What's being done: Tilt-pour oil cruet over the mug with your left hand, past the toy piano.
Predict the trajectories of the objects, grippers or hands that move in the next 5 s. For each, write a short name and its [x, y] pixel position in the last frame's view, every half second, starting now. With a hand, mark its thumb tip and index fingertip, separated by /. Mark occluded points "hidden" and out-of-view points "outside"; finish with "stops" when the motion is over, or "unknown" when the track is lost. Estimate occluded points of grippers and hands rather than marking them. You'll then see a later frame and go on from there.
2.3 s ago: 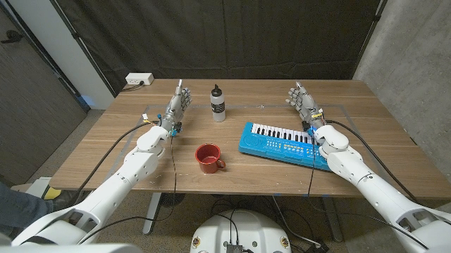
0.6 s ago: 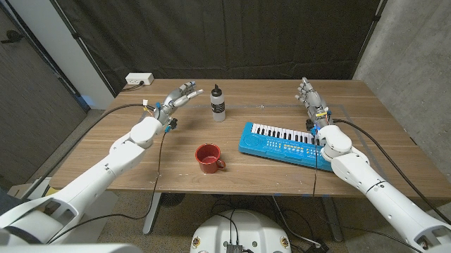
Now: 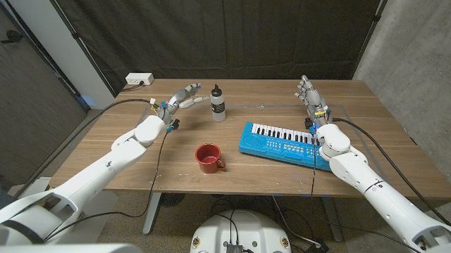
grey squeeze bottle with black cap: [218, 104] [218, 104] [218, 104] [218, 104] [218, 104] [218, 104] [217, 104] [215, 102] [210, 97] [204, 95] [196, 97]
left robot hand: [209, 98]/[200, 84] [212, 103]/[207, 88] [215, 106]/[211, 91] [224, 107]/[215, 93] [225, 107]/[216, 94] [226, 107]/[218, 95] [224, 106]/[218, 96] [222, 104]/[217, 95] [217, 98]/[212, 89] [212, 95]/[205, 86] [204, 99]/[196, 88]
right robot hand: [304, 76]/[301, 82] [304, 77]/[301, 82] [304, 79]/[301, 85] [306, 81]/[303, 87] [308, 83]/[304, 88] [308, 84]/[304, 90] [308, 85]/[304, 91] [308, 86]/[305, 91] [312, 84]/[309, 90] stops

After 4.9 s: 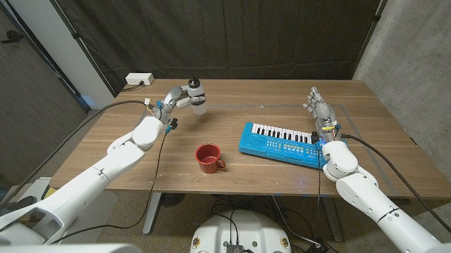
grey squeeze bottle with black cap: [197, 97] [190, 98] [185, 97] [181, 94] [182, 93] [184, 94] [185, 96] [188, 104] [191, 112] [193, 116] [194, 119]
left robot hand: [205, 98]/[197, 87] [197, 101]/[189, 89] [192, 102]/[184, 88] [189, 101]/[181, 85] [189, 102]/[182, 85] [191, 103]/[186, 84] [191, 105]/[191, 86] [193, 113]/[198, 95] [194, 122]/[202, 105] [194, 126]/[204, 109] [193, 127]/[205, 112]
right robot hand: [314, 87]/[311, 93] [309, 88]/[306, 94] [307, 88]/[304, 95] [307, 86]/[303, 93] [306, 86]/[302, 93] [306, 85]/[302, 92] [308, 83]/[303, 90] [309, 84]/[303, 91] [309, 85]/[303, 92] [307, 87]/[301, 94] [307, 88]/[300, 95]

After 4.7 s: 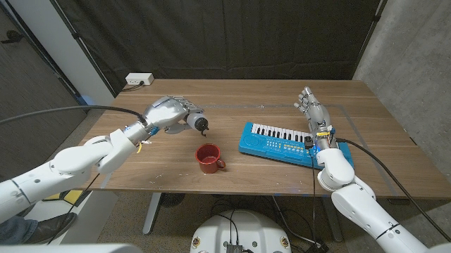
grey squeeze bottle with black cap: [193, 117] [195, 119] [195, 119] [195, 117] [195, 116] [195, 115] [196, 118] [199, 118] [203, 118] stops
left robot hand: [194, 126]/[204, 110] [193, 127]/[206, 113] [192, 126]/[207, 114] [191, 125]/[208, 113] [190, 123]/[208, 113] [189, 122]/[207, 115] [190, 124]/[207, 119] [193, 124]/[210, 122] [197, 124]/[213, 122] stops

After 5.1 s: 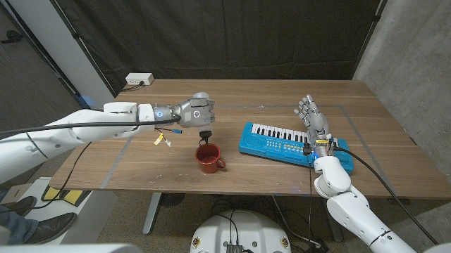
grey squeeze bottle with black cap: [203, 116] [204, 111] [206, 110] [206, 104] [207, 98] [203, 93] [203, 94] [207, 97] [209, 100] [209, 101] [211, 105]
left robot hand: [197, 122]/[214, 119] [197, 117]/[214, 112] [201, 117]/[217, 106] [205, 113]/[215, 98] [210, 108]/[214, 90] [208, 103]/[206, 84] [209, 100]/[202, 84] [214, 99]/[206, 87] [215, 102]/[208, 91] [215, 103]/[208, 93] [217, 106]/[211, 98]
right robot hand: [309, 95]/[302, 101] [307, 96]/[300, 102] [306, 95]/[300, 101] [305, 94]/[299, 101] [305, 93]/[298, 100] [304, 91]/[297, 98] [303, 90]/[297, 97] [302, 89]/[296, 97] [301, 90]/[296, 98] stops

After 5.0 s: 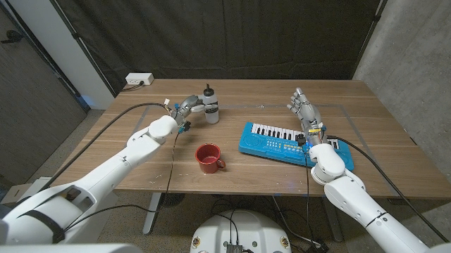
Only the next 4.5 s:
left robot hand: [217, 106]/[211, 98] [218, 108]/[211, 99] [218, 108]/[211, 99] [218, 108]/[210, 99] [218, 108]/[209, 99] [215, 108]/[206, 99] [207, 100]/[200, 93] [202, 91]/[195, 87] [190, 86]/[188, 86] [178, 81]/[182, 85]
right robot hand: [298, 89]/[292, 96] [298, 89]/[292, 96] [299, 89]/[293, 97] [299, 89]/[294, 97] [300, 89]/[295, 98] [301, 90]/[295, 98] [304, 89]/[297, 97] [306, 85]/[298, 93] [302, 82]/[295, 89] [298, 79]/[292, 85]

